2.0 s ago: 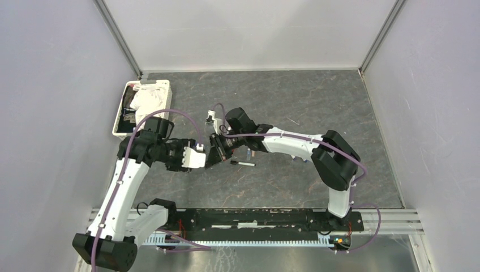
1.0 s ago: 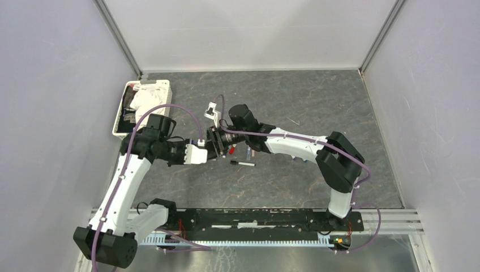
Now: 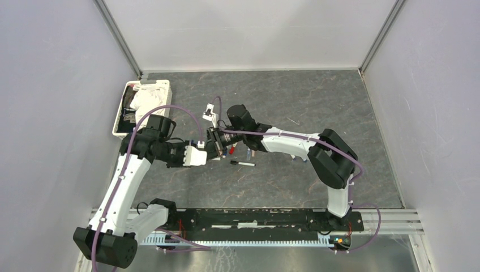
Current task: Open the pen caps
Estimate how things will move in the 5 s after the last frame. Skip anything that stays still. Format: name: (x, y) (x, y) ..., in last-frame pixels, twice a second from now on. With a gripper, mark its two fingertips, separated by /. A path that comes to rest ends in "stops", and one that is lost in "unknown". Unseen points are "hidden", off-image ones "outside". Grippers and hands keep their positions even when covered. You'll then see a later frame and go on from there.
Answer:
white pen with teal tip: (213, 159) (213, 159) (227, 161) hidden hidden hidden (311, 149) stops
robot's left gripper: (191, 156)/(190, 163) (192, 158)/(191, 160) (195, 157)/(195, 159) (185, 148)/(185, 150) (196, 135)/(197, 136) (200, 138)/(202, 142) (196, 120)/(204, 133) (192, 117)/(202, 133) (171, 104)/(186, 119) (170, 107)/(186, 120) (172, 108)/(187, 122)
robot's right gripper: (199, 161)/(199, 161) (198, 161)/(198, 161) (207, 163)/(207, 162) (244, 162)/(245, 162) (290, 141)/(291, 141) (301, 140)/(302, 140) (308, 143)/(309, 143) (305, 144)/(311, 145) (275, 129)/(284, 127) (252, 141)/(257, 139) (254, 144)/(258, 143)

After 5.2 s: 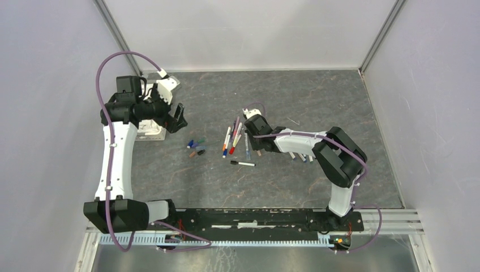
white pen with peach tip: (255, 144) (249, 130) (215, 125) (204, 125) (198, 125) (193, 126) (195, 145) (196, 156) (198, 158) (203, 159) (212, 158)
peach pen cap: (259, 153) (253, 140) (218, 138) hidden hidden hidden hidden hidden hidden hidden hidden
robot's left gripper: (172, 109)/(187, 123) (180, 115)/(192, 128) (197, 129)/(204, 140) (203, 132)/(206, 141) (205, 140)/(205, 140) (193, 137)/(193, 137) (180, 151)/(180, 151) (180, 152)/(180, 152) (181, 152)/(181, 152) (181, 152)/(181, 152) (191, 146)/(188, 163)
robot's right gripper: (256, 143)/(256, 143) (253, 130)/(253, 130) (214, 126)/(214, 126) (200, 125)/(200, 125) (199, 124)/(199, 124) (209, 123)/(217, 121) (204, 121)/(213, 118) (193, 152)/(201, 150) (189, 158)/(195, 156) (191, 161)/(191, 161) (203, 160)/(203, 160)

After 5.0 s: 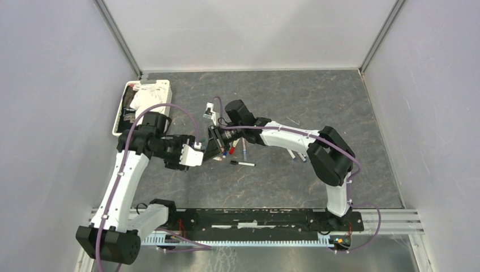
white pen with peach tip: (212, 158) (211, 159) (214, 158) (244, 159) (307, 134) (329, 146) (327, 147) (327, 147) hidden (319, 145) (319, 145)
robot's left gripper: (191, 146)/(188, 163) (193, 153)/(192, 156) (195, 152)/(194, 154) (186, 146)/(185, 148) (191, 135)/(192, 137) (192, 135)/(193, 136) (192, 133)/(196, 139) (187, 123)/(194, 131) (174, 115)/(185, 126) (162, 109)/(174, 120) (166, 116)/(177, 128)
robot's right gripper: (203, 160)/(203, 160) (200, 161)/(200, 161) (204, 160)/(205, 160) (241, 162)/(241, 162) (312, 138)/(313, 138) (331, 147)/(331, 147) (325, 143)/(330, 144) (320, 143)/(326, 145) (280, 132)/(293, 129) (249, 168)/(254, 159) (244, 170)/(246, 166)

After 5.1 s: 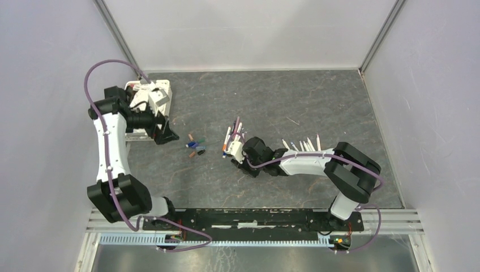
white marker with black tip: (243, 165) (231, 167) (215, 164) (210, 166) (210, 164) hidden hidden hidden (217, 165) (245, 156) (271, 142)
black marker cap: (234, 162) (221, 164) (205, 161) hidden hidden hidden hidden hidden hidden hidden hidden
robot's left gripper: (170, 122)/(179, 137) (190, 148)/(193, 167) (195, 150)/(193, 169) (196, 150)/(193, 167) (198, 158)/(197, 161) (198, 160)/(198, 160) (200, 159)/(200, 160) (201, 155)/(198, 165) (200, 158)/(200, 159) (197, 156)/(196, 157) (196, 153)/(196, 154)
robot's right gripper: (244, 171)/(245, 169) (233, 163)/(233, 163) (220, 164)/(220, 164) (213, 166)/(213, 166) (211, 163)/(211, 163) (207, 165)/(209, 161) (206, 165)/(206, 165) (205, 164)/(205, 164) (207, 166)/(207, 166) (237, 170)/(237, 170) (284, 140)/(284, 140)

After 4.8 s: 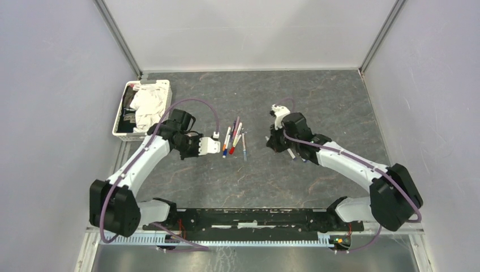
white marker with black tip: (271, 142) hidden hidden (293, 152) stops
plain white pen: (288, 149) (288, 149) (288, 149) (287, 149) (287, 149) (284, 150) (266, 152) (253, 152) stops
robot's left gripper: (198, 154)/(198, 155) (196, 152)/(197, 160) (196, 131)/(202, 150) (193, 124)/(200, 143) (191, 124)/(199, 143) (184, 122)/(193, 139) (169, 116)/(182, 131) (163, 116)/(177, 130) (164, 119)/(177, 133) stops
robot's right gripper: (268, 144)/(268, 144) (296, 144)/(296, 144) (294, 146)/(294, 146) (291, 148)/(297, 147) (290, 148)/(296, 147) (282, 152)/(286, 151) (233, 132)/(238, 130) (226, 148)/(230, 146) (231, 151)/(235, 149) (235, 152)/(239, 150) (236, 147)/(239, 146)

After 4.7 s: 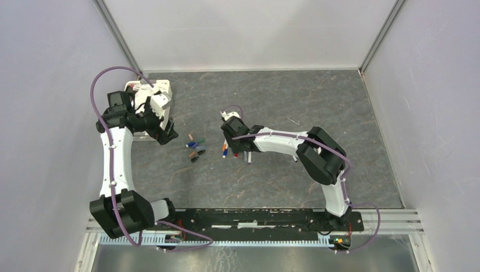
white marker with red cap: (234, 142) (228, 136) (221, 130) (204, 122) (193, 122) (190, 121) (190, 129) (190, 141) (193, 154) (194, 161) (194, 160)
white pen with orange cap: (227, 139) (221, 139) (216, 139) (215, 139) (215, 139) (215, 139) (215, 139) (215, 139) (215, 139) (215, 139) hidden
robot's left gripper: (165, 120)/(178, 134) (166, 121)/(179, 136) (166, 113)/(179, 128) (185, 125)/(191, 140) (193, 128)/(196, 143) (193, 131)/(196, 137) (191, 132)/(191, 132) (182, 146)/(182, 147) stops
robot's right gripper: (234, 148)/(239, 146) (239, 148)/(239, 148) (227, 138)/(227, 138) (203, 124)/(203, 124) (194, 126)/(194, 126) (189, 127)/(189, 127) (189, 127)/(196, 126) (208, 118)/(216, 116) (195, 154)/(203, 151) (194, 151)/(201, 149) (192, 162)/(194, 161)

